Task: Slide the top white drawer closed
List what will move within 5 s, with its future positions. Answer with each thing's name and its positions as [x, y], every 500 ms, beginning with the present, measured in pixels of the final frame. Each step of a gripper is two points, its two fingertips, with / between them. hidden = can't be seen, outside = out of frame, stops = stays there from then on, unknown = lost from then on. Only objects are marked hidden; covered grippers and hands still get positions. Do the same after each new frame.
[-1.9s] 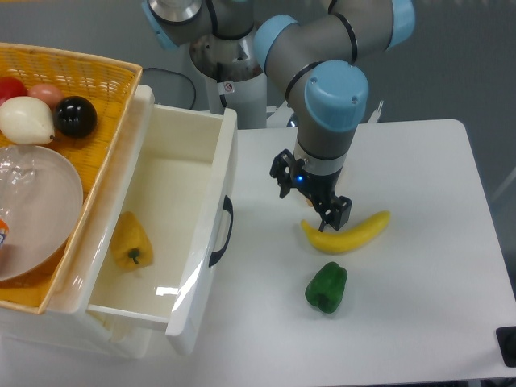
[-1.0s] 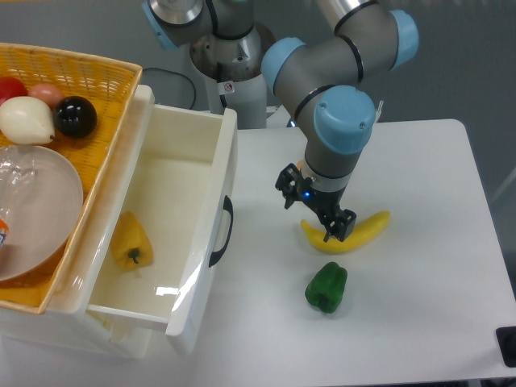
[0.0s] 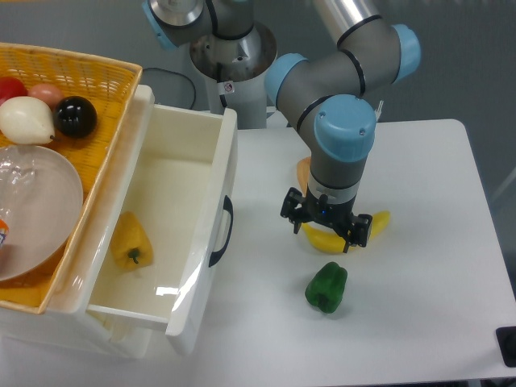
white drawer with black handle: [165, 223] [165, 223] [165, 223] [165, 223] [165, 223] [162, 222] [156, 221] [146, 220] [132, 217] [123, 216] [121, 215]
yellow bell pepper: [131, 242] [131, 242] [131, 242] [131, 242] [130, 242] [128, 242] [122, 240] [112, 238] hidden hidden hidden
gripper: [346, 248]/[300, 230] [338, 255]/[291, 245] [316, 260]/[270, 249] [304, 262]/[258, 250] [297, 261]/[251, 249] [291, 258]/[245, 245] [286, 256]/[240, 242] [276, 254]/[230, 240] [259, 256]/[214, 240] [245, 250]/[200, 234] [242, 250]/[197, 234]

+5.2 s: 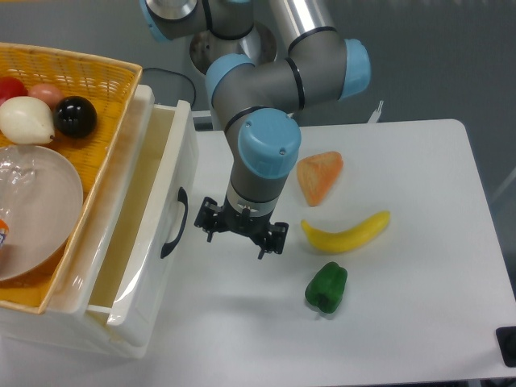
white drawer with black handle: [121, 215] [121, 215] [121, 215] [117, 215] [112, 214] [106, 213] [100, 212] [97, 211] stops
gripper: [262, 254]/[215, 238] [260, 259]/[214, 243] [255, 263]/[210, 247] [244, 264]/[200, 247] [235, 264]/[192, 246] [230, 262]/[186, 244] [224, 262]/[181, 243] [223, 262]/[179, 243] [224, 260]/[181, 241] [283, 257]/[245, 229] [331, 236]/[306, 199]

